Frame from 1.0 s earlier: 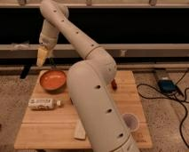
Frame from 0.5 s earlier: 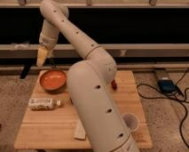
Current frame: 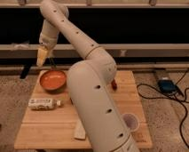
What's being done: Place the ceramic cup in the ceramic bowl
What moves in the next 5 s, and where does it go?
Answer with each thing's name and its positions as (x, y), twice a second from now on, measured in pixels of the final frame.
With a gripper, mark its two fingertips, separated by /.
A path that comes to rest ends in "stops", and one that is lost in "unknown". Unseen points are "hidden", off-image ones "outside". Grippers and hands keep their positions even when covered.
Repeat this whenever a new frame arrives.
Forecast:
robot's right gripper: (40, 68)/(47, 59) (40, 68)/(47, 59) (40, 68)/(47, 59) (43, 76)/(49, 64) (53, 84)/(59, 70) (75, 92)/(80, 76) (98, 94)/(104, 79) (117, 102)/(123, 87) (126, 119)/(134, 105) (122, 122)/(131, 109) (122, 121)/(131, 108)

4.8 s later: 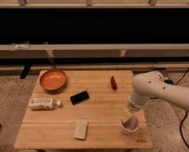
white cup: (129, 123) (129, 123) (129, 124) (127, 124) (118, 111) (100, 95) (82, 84) (65, 75) (57, 71) (54, 72) (51, 73)
robot's right gripper: (122, 121)/(131, 108) (124, 122)/(132, 109) (126, 123)/(133, 113) (129, 118)/(130, 117) (120, 106)/(121, 105) (102, 90)/(102, 89) (84, 80)/(84, 79) (66, 70)/(66, 69) (57, 66)/(57, 65) (55, 67)/(55, 66) (51, 71)/(54, 62)

